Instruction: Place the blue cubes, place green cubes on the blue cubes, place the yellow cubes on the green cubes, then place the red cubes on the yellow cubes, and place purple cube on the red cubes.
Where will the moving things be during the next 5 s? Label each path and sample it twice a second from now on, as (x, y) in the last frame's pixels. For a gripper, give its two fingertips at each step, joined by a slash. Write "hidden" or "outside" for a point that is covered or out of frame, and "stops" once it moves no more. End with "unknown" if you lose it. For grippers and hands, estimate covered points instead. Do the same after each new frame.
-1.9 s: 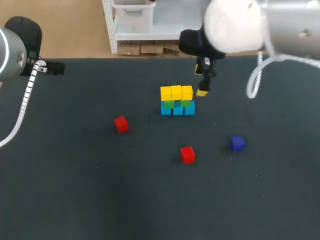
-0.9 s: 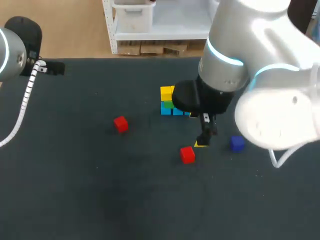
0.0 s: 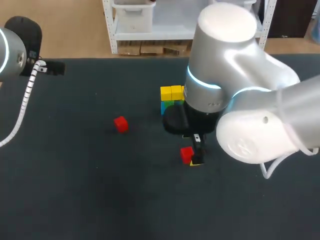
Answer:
red cube: (187, 155) (187, 155) (190, 142) (193, 129) (192, 107) (190, 91) (187, 86) (185, 85) stops
robot's right gripper: (194, 163)/(186, 137) (192, 165)/(185, 142) (190, 157)/(187, 148) (195, 141)/(194, 132) (197, 112)/(196, 103) (190, 95)/(190, 87) (189, 90)/(189, 82) (186, 90)/(186, 83) (185, 91)/(185, 83) (185, 91)/(185, 83) (184, 89)/(184, 79)

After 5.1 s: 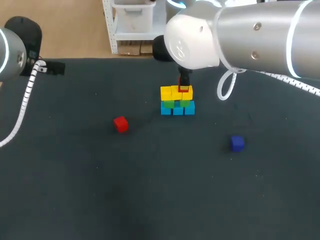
robot's left gripper: (25, 62)/(58, 69) (25, 62)/(58, 69) (25, 62)/(58, 69) (25, 62)/(58, 69) (25, 62)/(58, 69) (25, 62)/(58, 69) (25, 62)/(58, 69) (25, 62)/(58, 69) (25, 62)/(58, 69) (62, 67)/(92, 88) (99, 87)/(115, 114)
robot's right gripper: (184, 89)/(184, 80) (184, 88)/(183, 81) (183, 90)/(182, 71) (196, 68)/(202, 44) (221, 53)/(233, 30) (247, 46)/(266, 27) (253, 46)/(275, 27) stops

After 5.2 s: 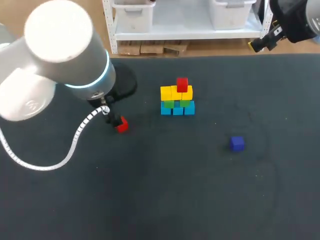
red cube: (121, 125) (121, 125) (121, 125) (121, 125) (121, 125) (121, 125) (121, 123) (124, 117) (136, 96) (147, 84) (156, 85)
robot's left gripper: (107, 93)/(117, 121) (116, 98)/(116, 122) (111, 102)/(120, 119) (115, 112)/(125, 133) (111, 110)/(122, 130) (117, 112)/(128, 131) (115, 117)/(123, 128) (123, 108)/(126, 115) (134, 84)/(134, 92) (149, 74)/(149, 82) (158, 78)/(158, 85)

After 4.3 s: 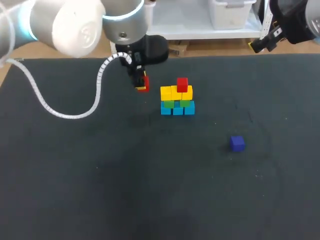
red cube: (143, 84) (152, 84) (162, 85) (168, 86) (170, 85) stops
robot's left gripper: (143, 78)/(143, 86) (156, 77)/(155, 84) (161, 79)/(161, 87) (168, 81)/(167, 88) (170, 80)/(170, 87) (171, 79)/(171, 86) (170, 78)/(170, 90) (160, 53)/(165, 74) (122, 27)/(137, 50) (68, 32)/(97, 52) (30, 57)/(65, 67)

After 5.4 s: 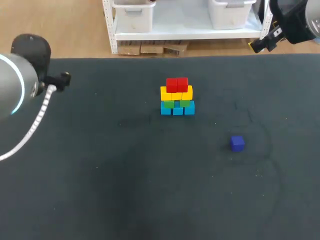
purple cube: (238, 143) (238, 143) (238, 143) (238, 143) (238, 143) (238, 143) (238, 143) (238, 143) (238, 136) (240, 124) (228, 109)
robot's right gripper: (253, 46)/(276, 27) (253, 46)/(276, 27) (253, 46)/(276, 27) (248, 55)/(270, 34) (244, 81)/(263, 58) (245, 122)/(251, 93) (240, 138)/(238, 112) (244, 148)/(239, 124) (238, 152)/(233, 131) (237, 136)/(236, 127) (233, 99)/(232, 89)

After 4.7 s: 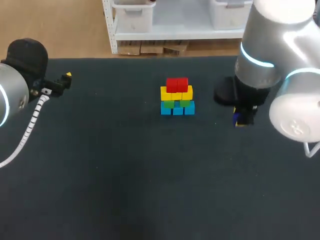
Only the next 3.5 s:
purple cube: (240, 119) (219, 102) (199, 84) (185, 74) (180, 75) (178, 75) stops
robot's right gripper: (239, 124)/(238, 115) (222, 86)/(221, 76) (195, 76)/(193, 67) (183, 78)/(181, 69) (179, 80)/(178, 71) (177, 80)/(176, 72) stops

